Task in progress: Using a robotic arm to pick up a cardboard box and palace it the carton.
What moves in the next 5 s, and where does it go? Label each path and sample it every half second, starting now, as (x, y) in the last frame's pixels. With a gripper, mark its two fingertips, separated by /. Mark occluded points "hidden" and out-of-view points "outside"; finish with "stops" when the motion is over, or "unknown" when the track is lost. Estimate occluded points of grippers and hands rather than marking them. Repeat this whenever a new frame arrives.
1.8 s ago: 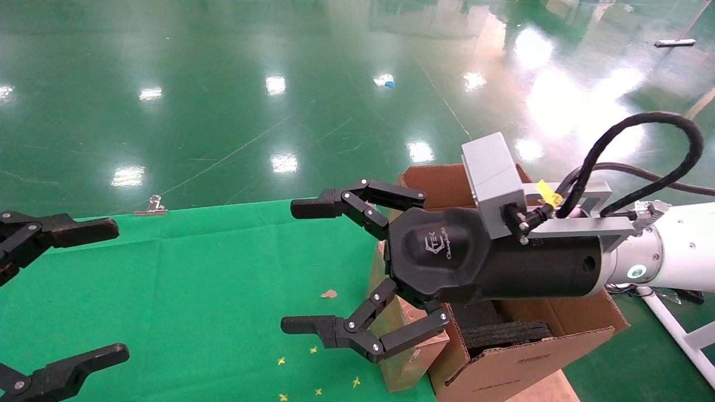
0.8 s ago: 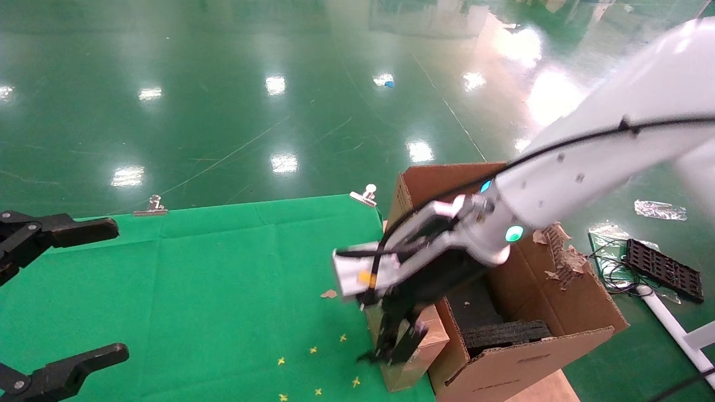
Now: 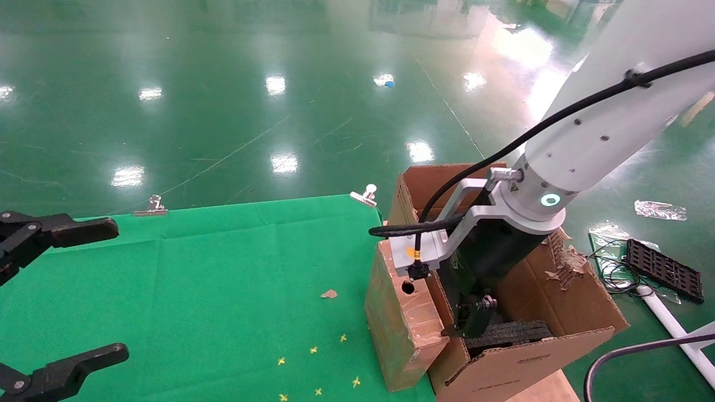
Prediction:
small brown cardboard box: (404, 314) (404, 314) (404, 314) (405, 314) (409, 313) (405, 301) (416, 277) (472, 262) (528, 248) (543, 250) (530, 263)
robot's left gripper: outside/(26, 283) outside/(26, 283) outside/(26, 283) outside/(26, 283) outside/(29, 284) (48, 382)/(43, 294) (61, 349)/(59, 316) (62, 335)/(62, 327) (62, 334)/(62, 328) (62, 339)/(61, 324) (57, 365)/(53, 304)
robot's right gripper: (437, 327)/(423, 275) (426, 309)/(428, 260) (397, 312)/(427, 282) (397, 326)/(430, 301) (403, 330)/(433, 306) (409, 326)/(429, 311) (398, 206)/(408, 201) (500, 143)/(508, 140) (547, 222)/(556, 221) (555, 260)/(564, 258) (540, 277)/(548, 276)

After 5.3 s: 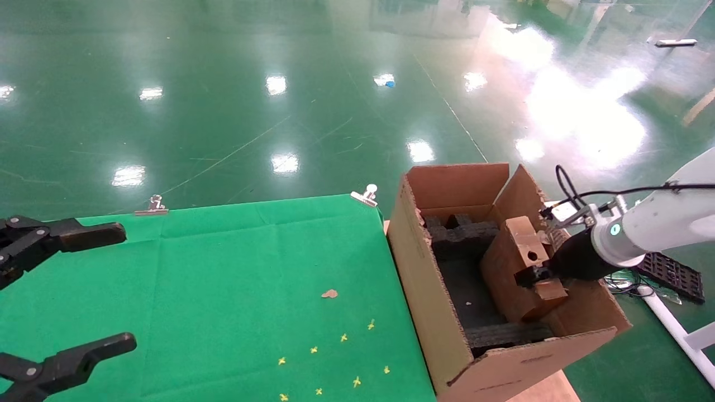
small brown cardboard box: (522, 271) (515, 274) (515, 280) (511, 288) (502, 292) (496, 294) stops
robot's left gripper: (47, 384)/(42, 293) outside/(28, 284) stops
robot's right gripper: (529, 282)/(537, 281) (517, 286)/(524, 285) (518, 282)/(528, 280) (513, 269)/(534, 265) (506, 199)/(537, 191) (492, 150)/(526, 140) (417, 178)/(443, 162) (352, 213)/(372, 185) (311, 255)/(325, 205) (298, 317)/(302, 231) (299, 335)/(301, 239)

